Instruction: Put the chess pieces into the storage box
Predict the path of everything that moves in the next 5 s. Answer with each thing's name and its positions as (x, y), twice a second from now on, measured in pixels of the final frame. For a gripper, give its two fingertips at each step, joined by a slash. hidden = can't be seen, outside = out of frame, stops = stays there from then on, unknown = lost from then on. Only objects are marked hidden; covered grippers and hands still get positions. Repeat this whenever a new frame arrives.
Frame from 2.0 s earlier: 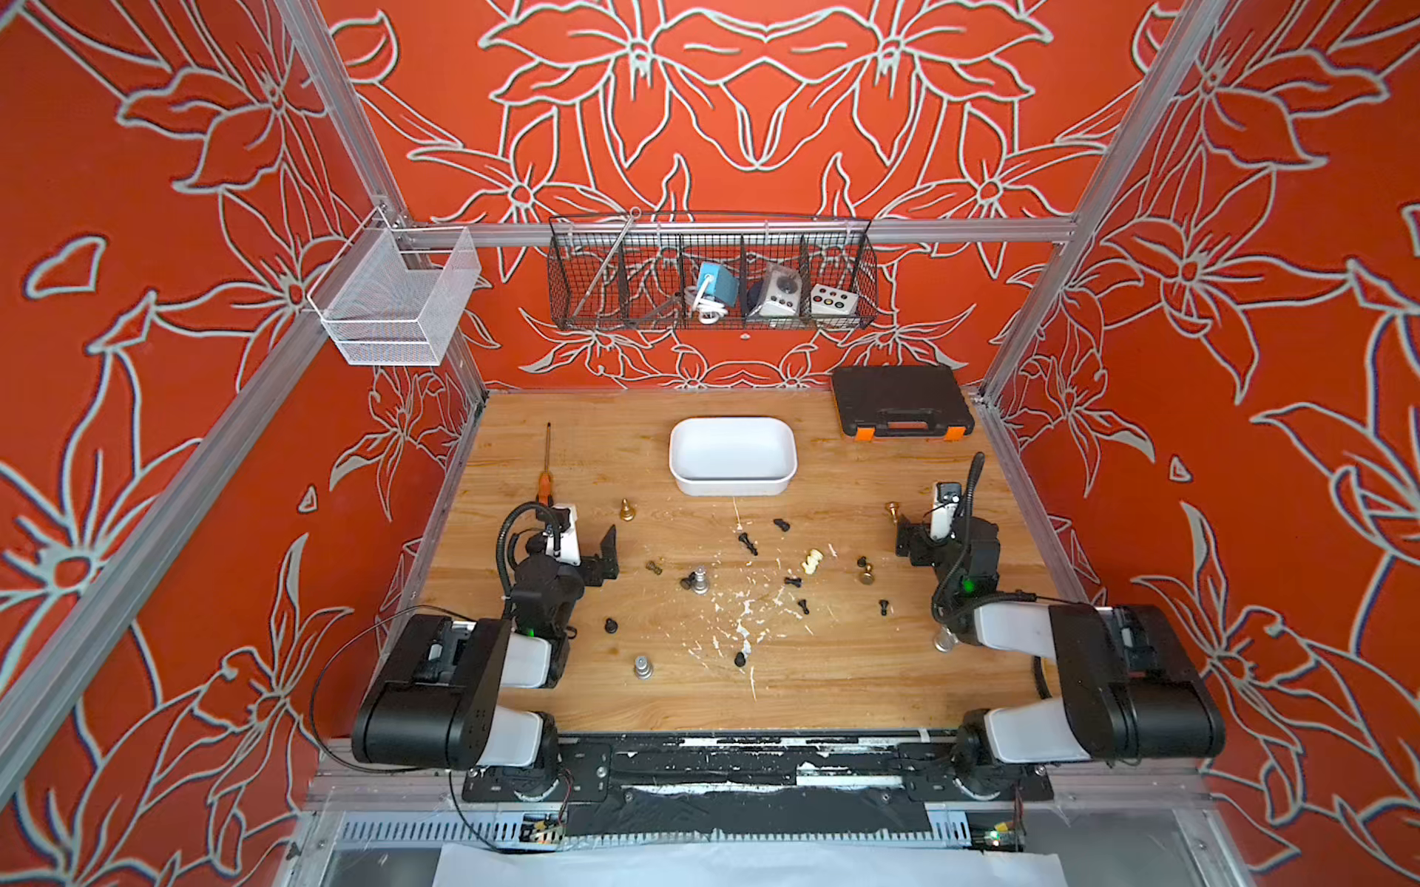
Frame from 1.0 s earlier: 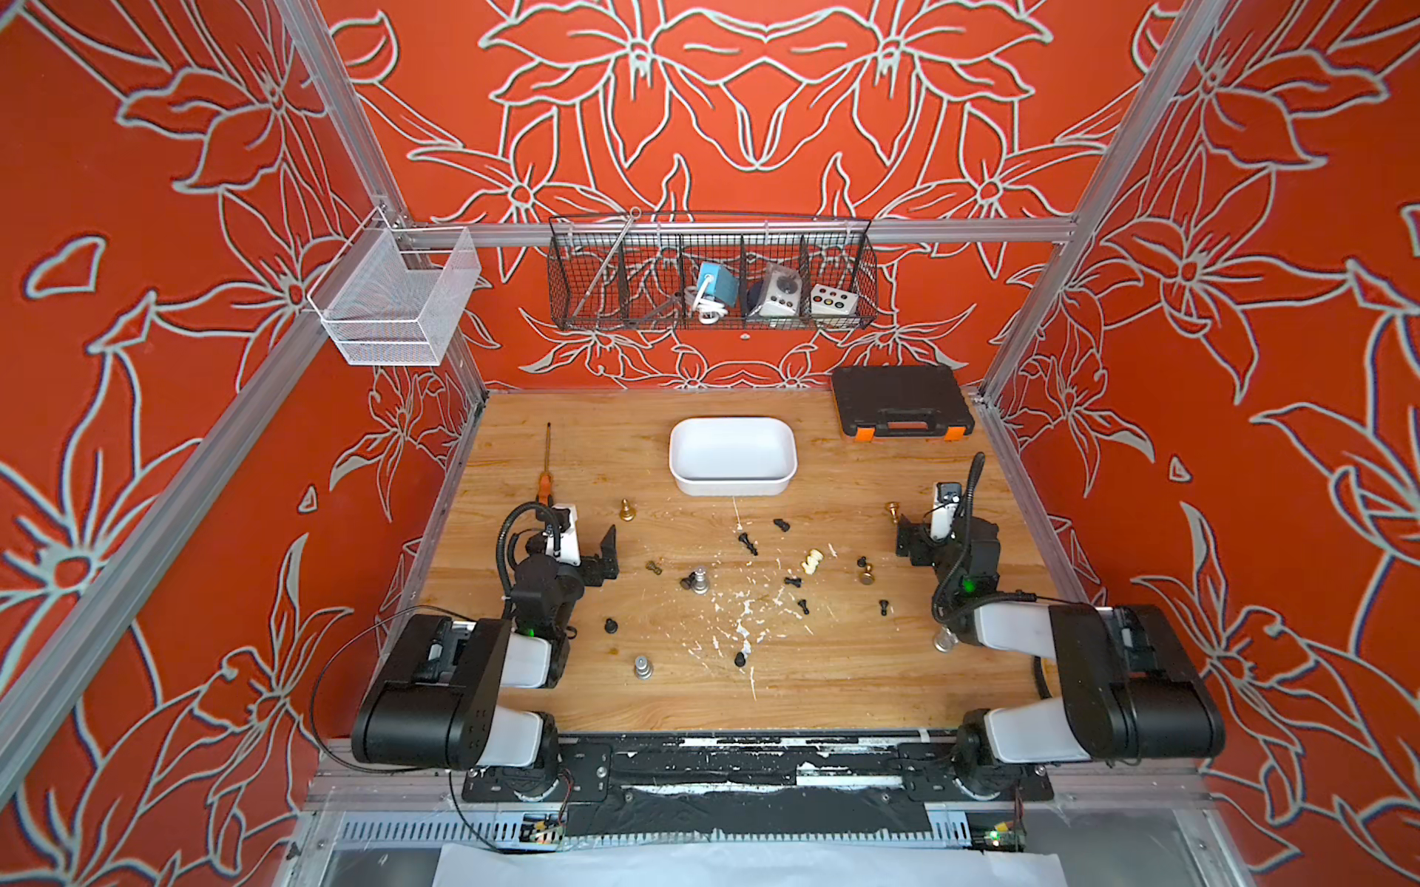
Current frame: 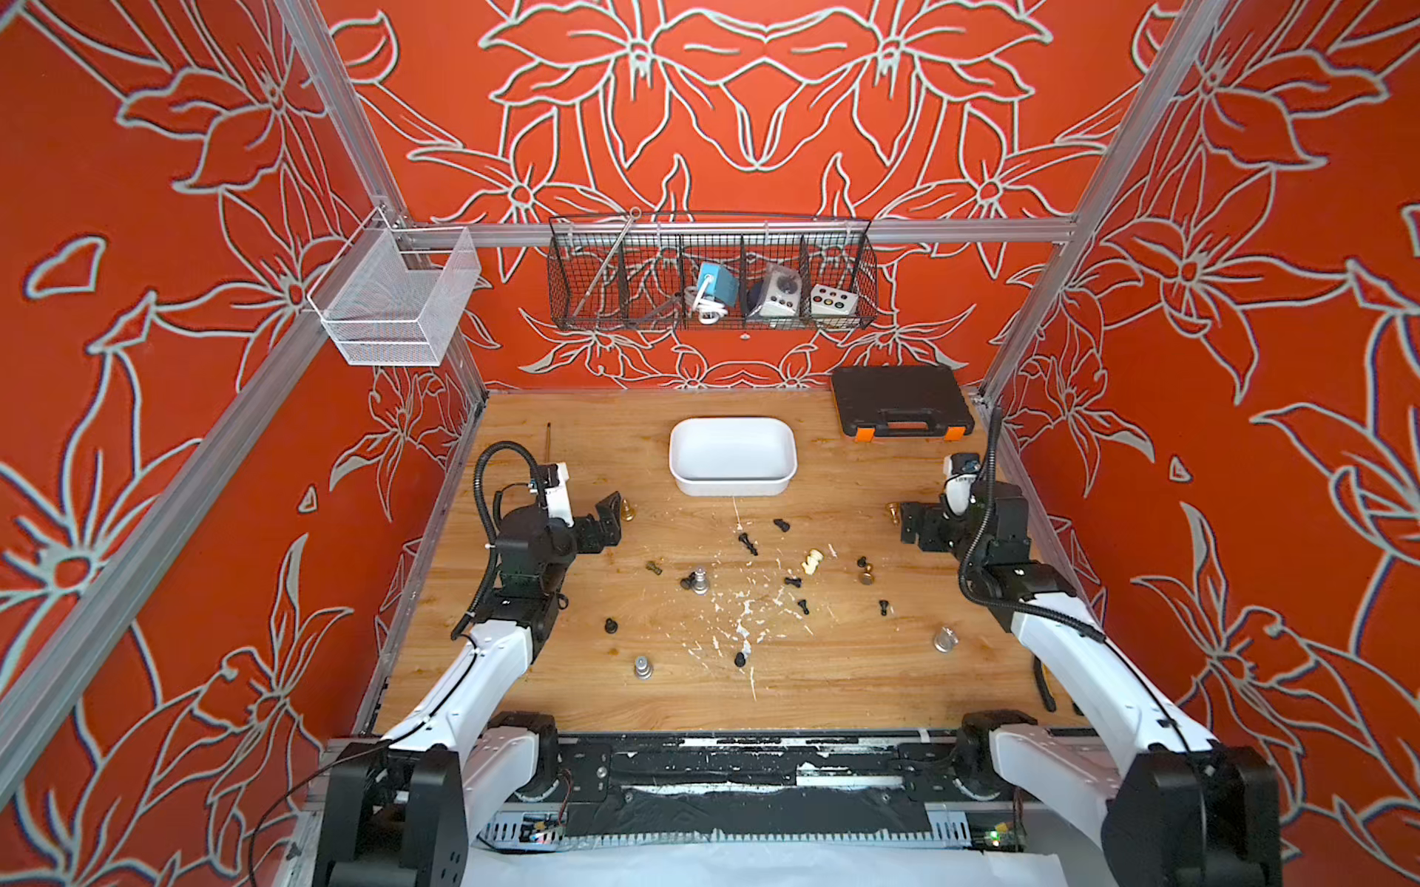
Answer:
robot's left gripper: (569, 497)/(618, 496) (598, 525)/(639, 524) (606, 521)/(642, 518) (613, 504)/(644, 503) (616, 506)/(642, 506) (623, 501)/(641, 502) (625, 506)/(637, 508) (624, 498)/(636, 499) (626, 498)/(633, 499) (627, 500)/(632, 501) (632, 484)/(636, 484)
robot's right gripper: (901, 505)/(957, 506) (866, 534)/(916, 531) (851, 536)/(898, 531) (841, 525)/(884, 520) stops

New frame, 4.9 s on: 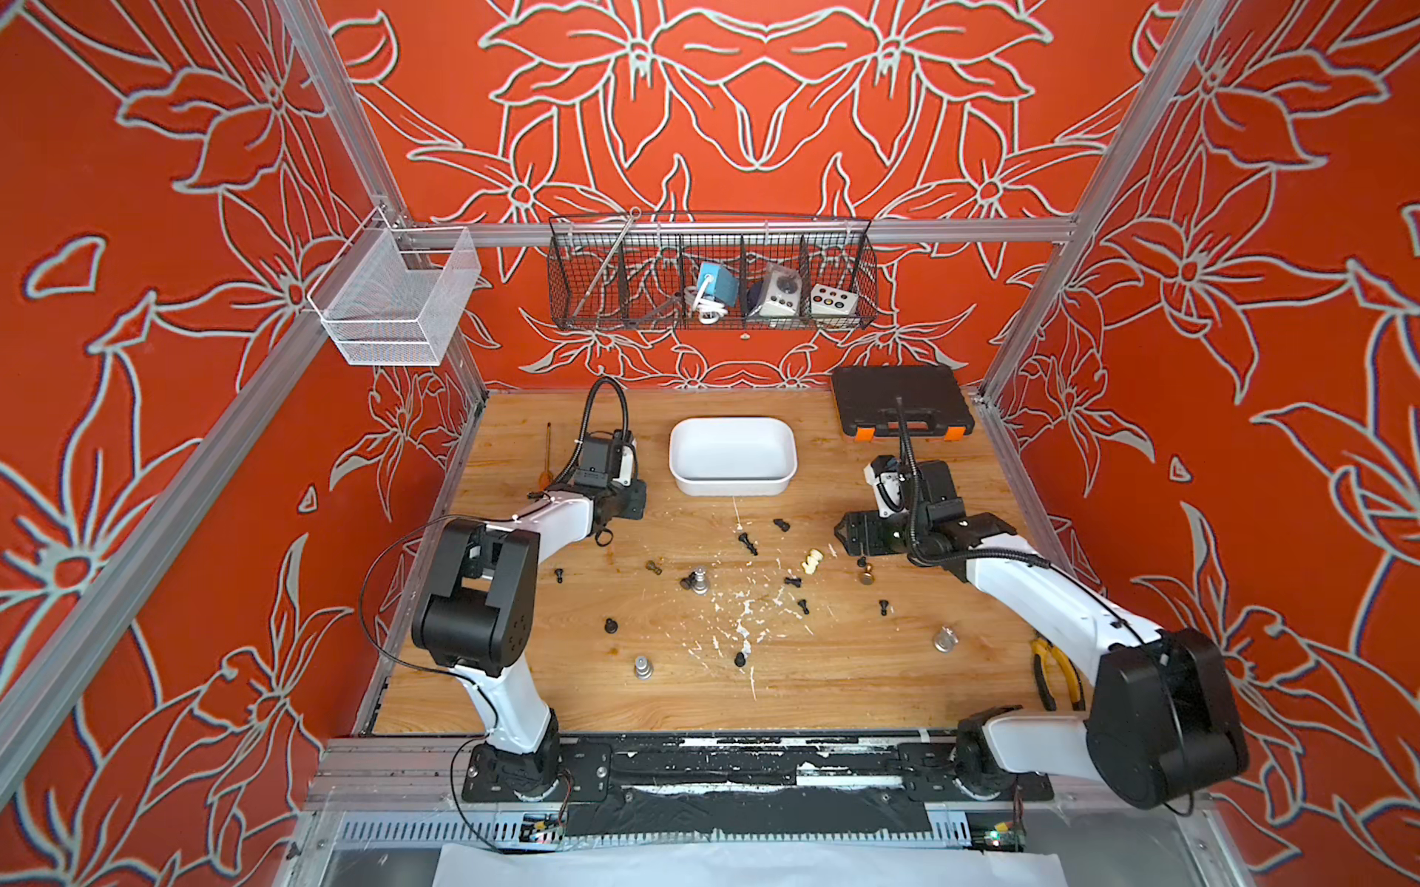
robot's left gripper: (630, 493)/(634, 493) (650, 455)/(654, 456) (698, 428)/(702, 429) (709, 426)/(712, 427) (704, 424)/(707, 425) (695, 431)/(699, 432) (689, 429)/(704, 432) (693, 404)/(708, 407) (670, 429)/(685, 431) (654, 470)/(670, 472) (650, 489)/(667, 492)
robot's right gripper: (835, 532)/(876, 528) (836, 533)/(878, 530) (832, 534)/(872, 529) (840, 536)/(880, 530) (849, 536)/(891, 533) (851, 536)/(892, 535) (851, 537)/(892, 536) (852, 536)/(894, 536) (858, 524)/(902, 521) (873, 502)/(911, 498) (884, 506)/(913, 504)

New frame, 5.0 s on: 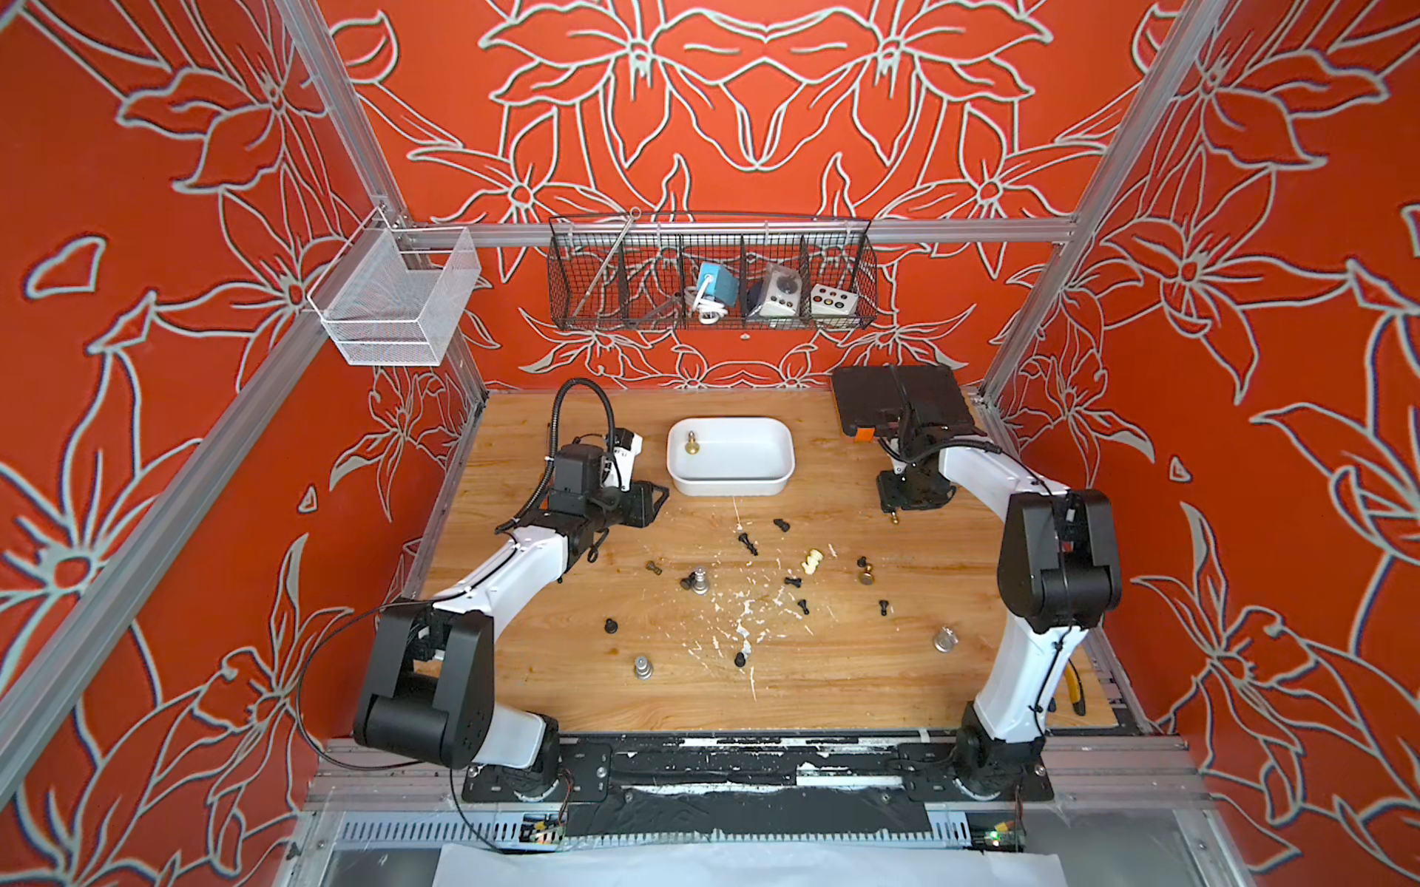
small gold chess piece: (892, 510) (894, 512) (894, 512) (894, 512) (894, 512) (894, 512) (889, 502) (854, 474) hidden hidden hidden
robot's right gripper: (884, 507)/(913, 504) (883, 511)/(907, 509) (881, 507)/(900, 506) (883, 510)/(899, 508) (884, 510)/(896, 509) (883, 510)/(895, 509) (879, 500)/(891, 499) (849, 467)/(860, 466) (795, 433)/(806, 433) (764, 428)/(775, 427) (760, 433)/(770, 433)

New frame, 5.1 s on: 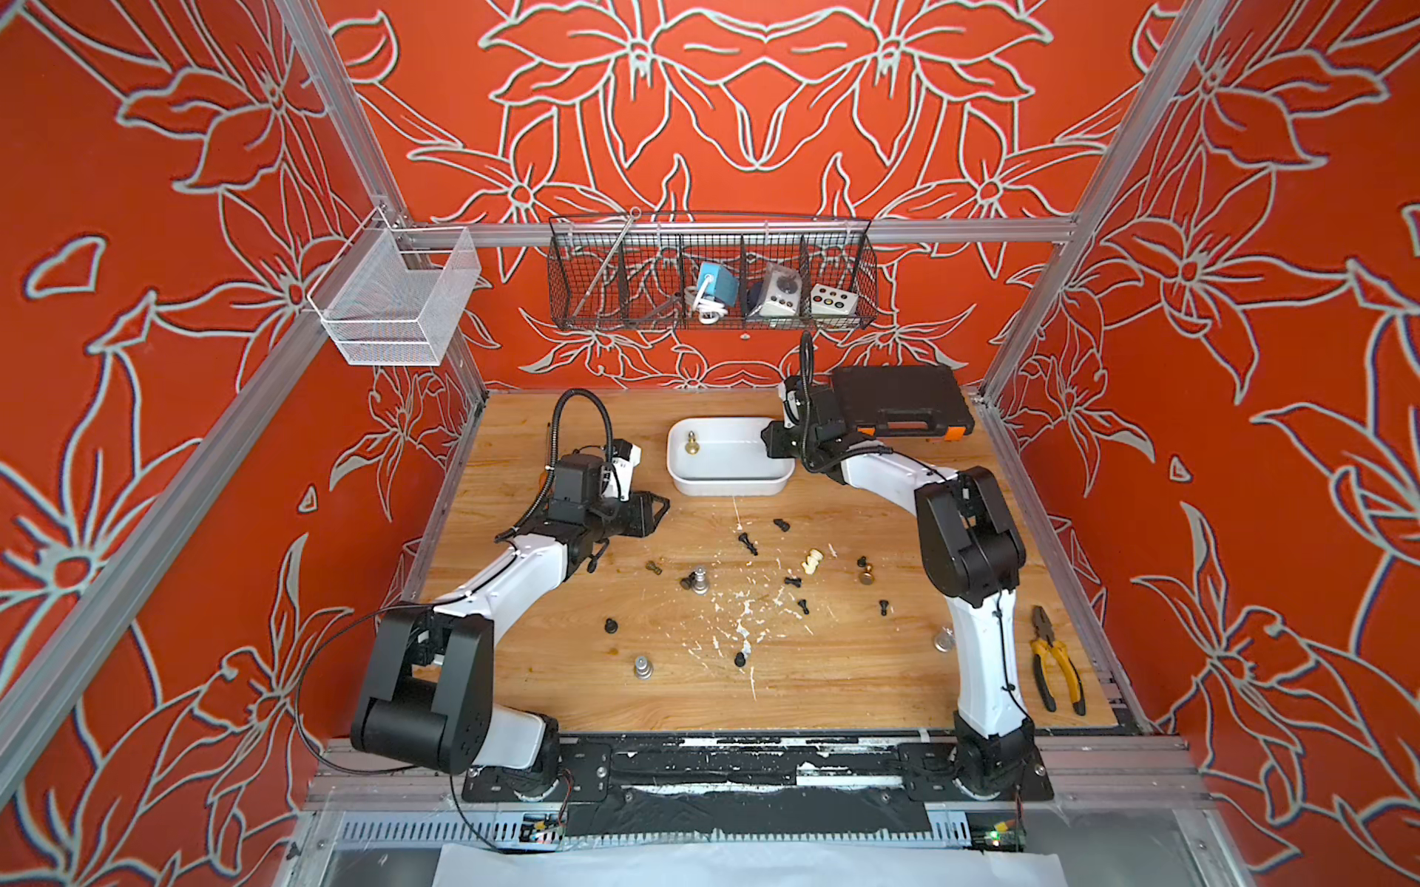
robot's left gripper: (652, 503)/(668, 504) (651, 502)/(668, 503) (651, 506)/(667, 507) (651, 506)/(667, 507) (634, 506)/(652, 506) (584, 541)/(608, 531) (562, 569)/(587, 553) (550, 572)/(574, 555) (553, 575)/(573, 561) (560, 569)/(574, 560) (562, 567)/(579, 556)
robot's right gripper: (761, 434)/(771, 434) (759, 426)/(770, 426) (755, 422)/(774, 422) (755, 416)/(775, 417) (765, 430)/(785, 430) (796, 495)/(818, 493) (814, 513)/(837, 511) stops

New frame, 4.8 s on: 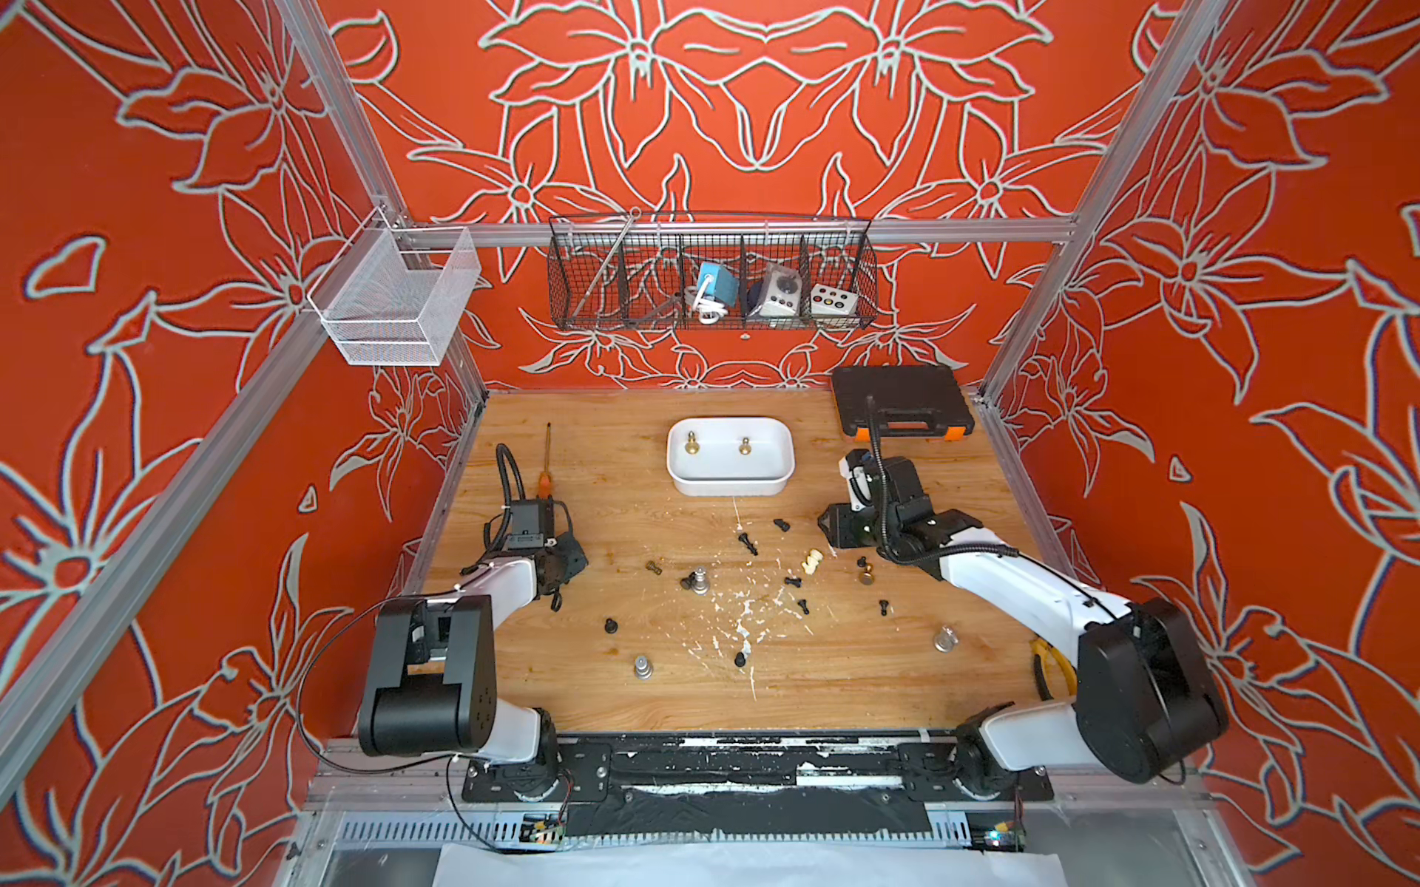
robot's left gripper: (562, 567)/(576, 558) (562, 579)/(582, 567) (572, 587)/(592, 575) (575, 585)/(594, 575) (575, 576)/(589, 570) (574, 576)/(586, 572) (576, 574)/(584, 572) (578, 574)/(584, 572) (589, 565)/(595, 563) (636, 496)/(642, 494) (699, 452)/(703, 451)

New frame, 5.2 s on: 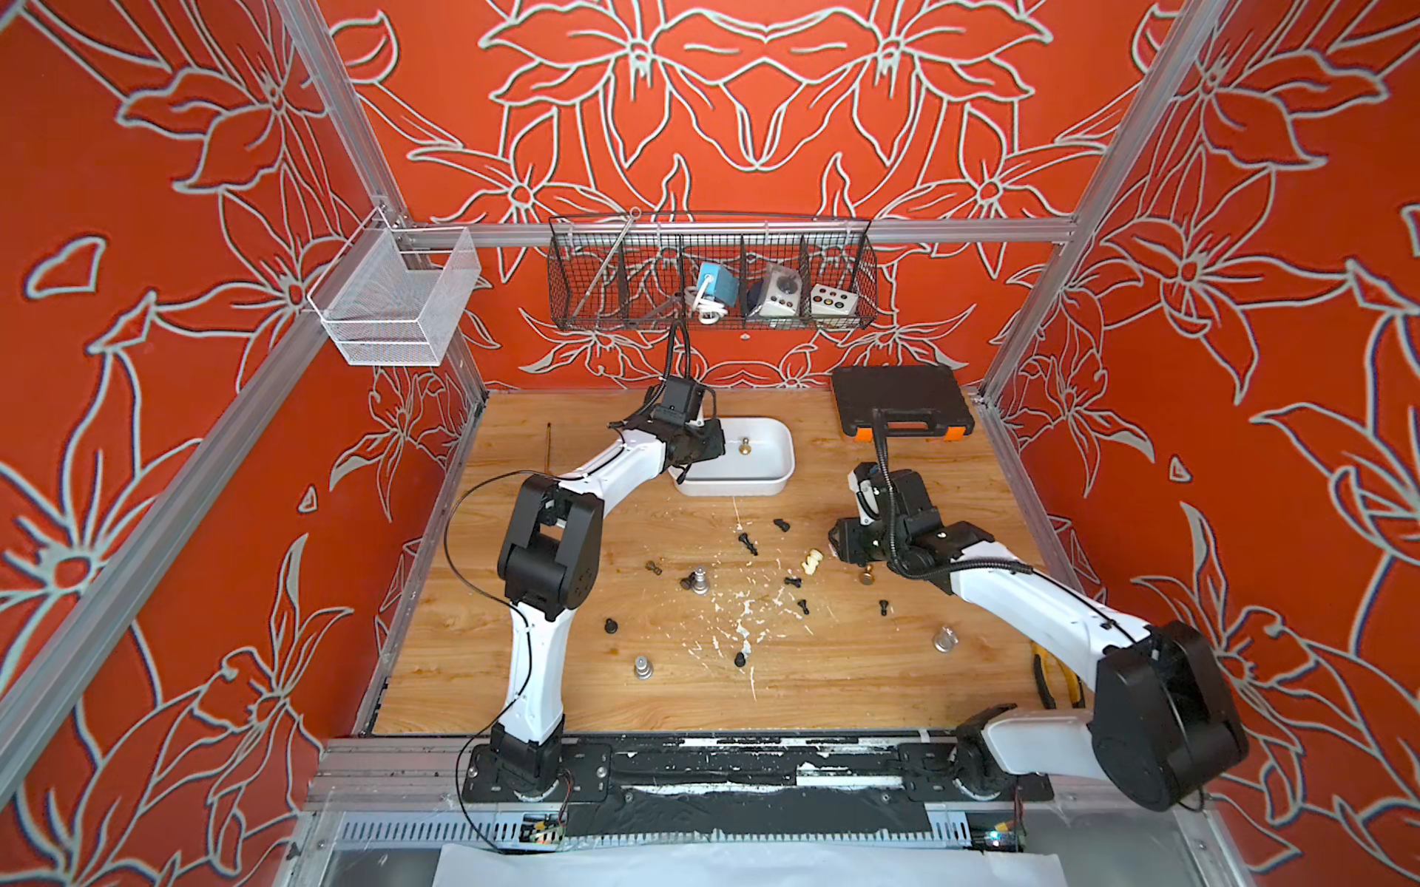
robot's left gripper: (715, 443)/(719, 442) (723, 444)/(728, 443) (720, 446)/(732, 444) (719, 456)/(732, 454) (715, 452)/(729, 451) (707, 470)/(722, 472) (702, 481)/(717, 485) stops
robot's right gripper: (829, 536)/(852, 534) (829, 536)/(851, 534) (830, 535)/(853, 534) (832, 534)/(855, 533) (834, 542)/(857, 539) (825, 542)/(848, 543) (810, 548)/(833, 551) (808, 555)/(830, 558) stops

